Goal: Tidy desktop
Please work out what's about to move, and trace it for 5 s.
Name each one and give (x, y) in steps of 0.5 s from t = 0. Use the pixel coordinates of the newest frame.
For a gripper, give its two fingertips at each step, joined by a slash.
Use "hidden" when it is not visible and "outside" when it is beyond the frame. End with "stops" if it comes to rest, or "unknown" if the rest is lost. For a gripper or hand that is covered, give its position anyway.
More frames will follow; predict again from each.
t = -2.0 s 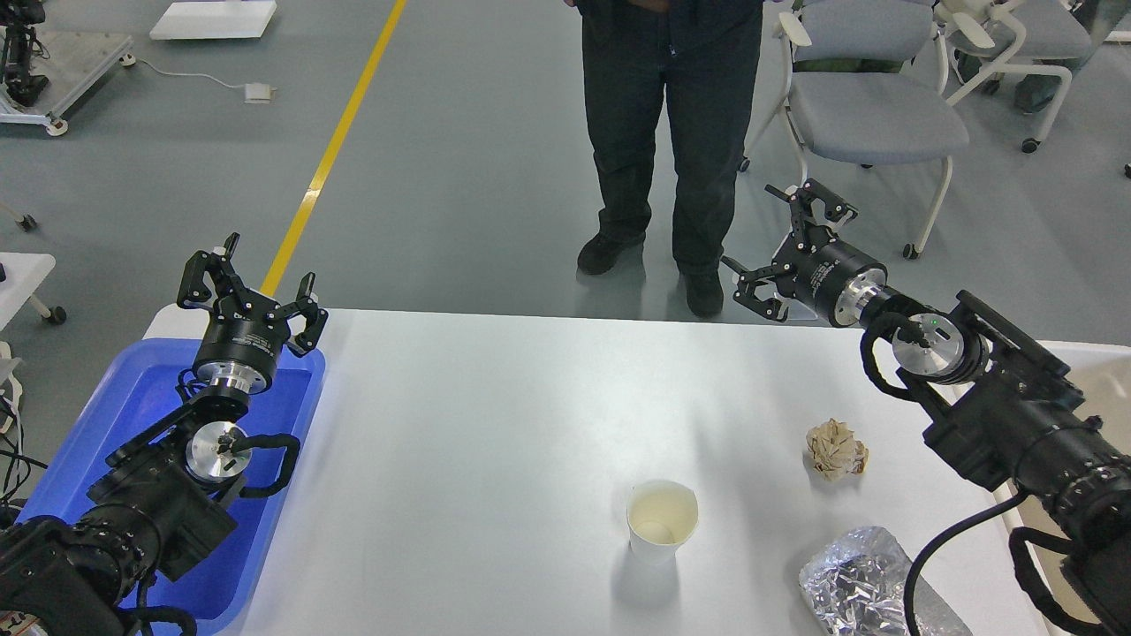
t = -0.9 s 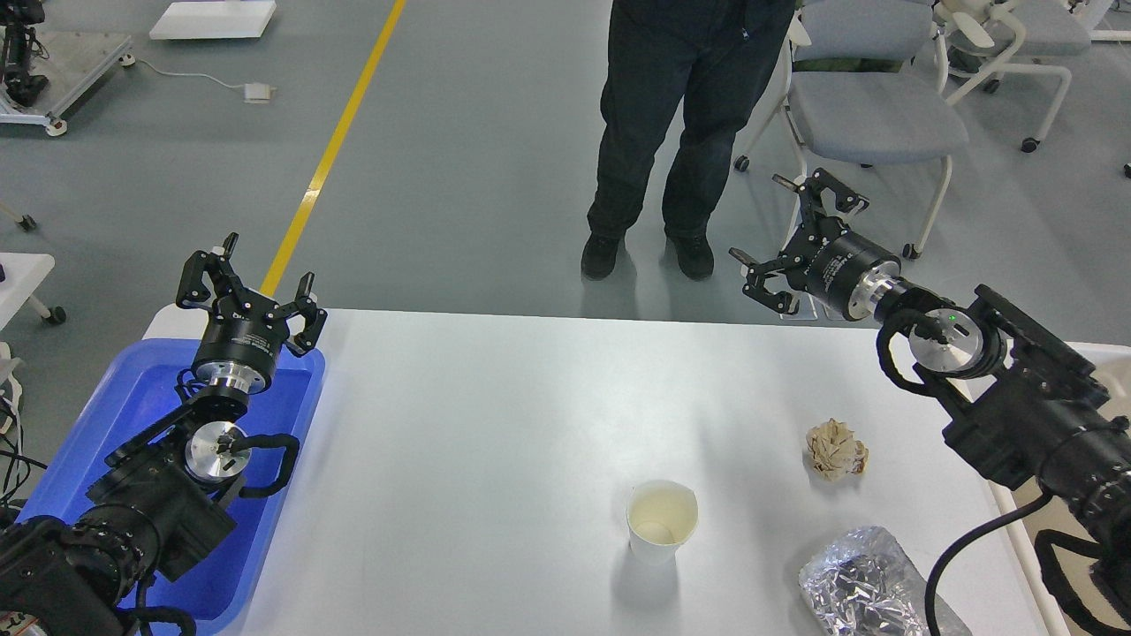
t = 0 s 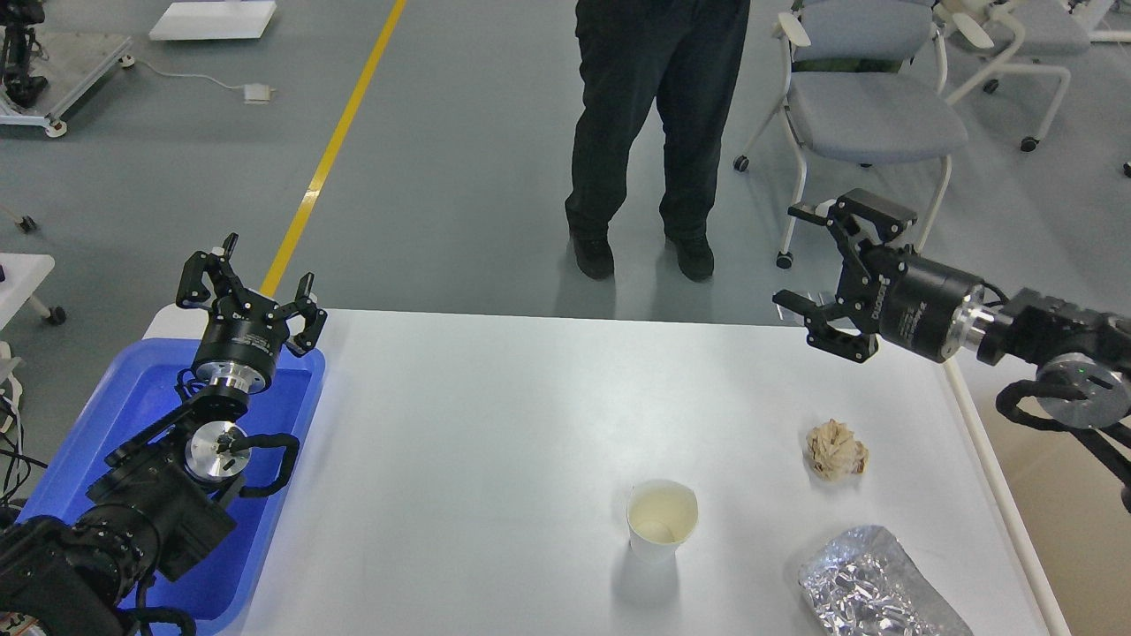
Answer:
robot's right gripper: (800, 200)/(781, 278) (742, 263)/(759, 324) (704, 242)/(738, 296) (706, 226)/(754, 269) (726, 304)/(775, 342) (692, 337)/(744, 373) (666, 426)/(726, 443) (662, 479)/(724, 485) (663, 488)/(723, 493) (652, 484)/(709, 490) (655, 495)/(680, 498)

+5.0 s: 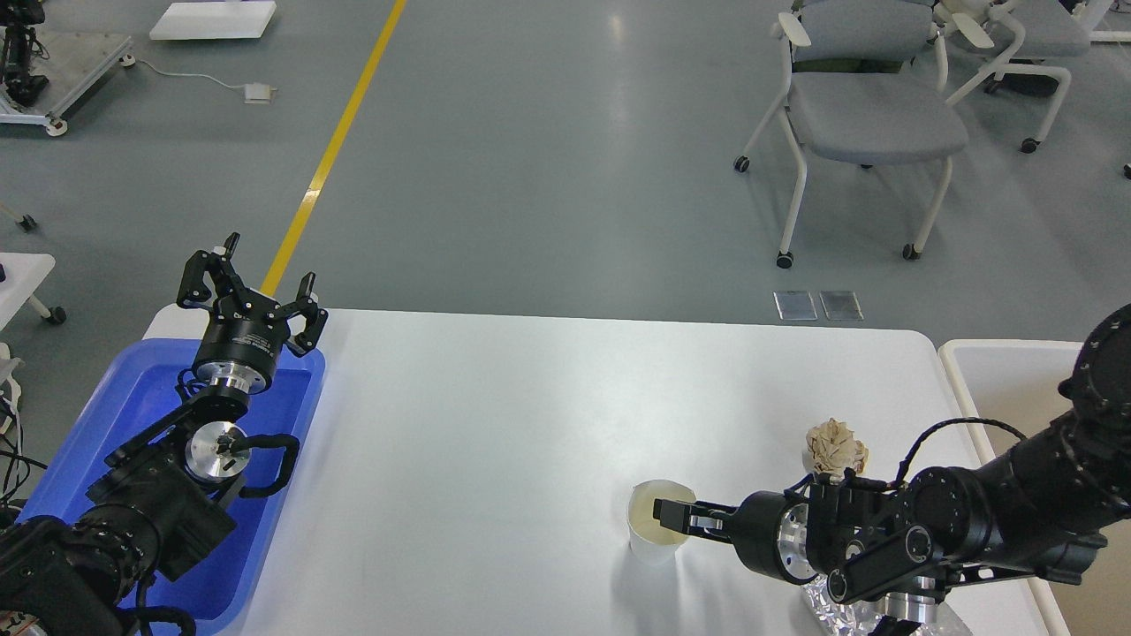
white paper cup: (661, 523) (654, 509) (673, 481) (719, 378) (776, 298) (980, 199) (1129, 251) hidden hidden (1044, 528) hidden
robot's right gripper: (655, 495)/(680, 497) (676, 489)/(676, 489) (692, 471)/(692, 471) (744, 366)/(744, 366) (807, 282)/(807, 282) (1043, 195)/(1043, 195) outside outside outside outside/(1111, 566) outside/(1122, 456)

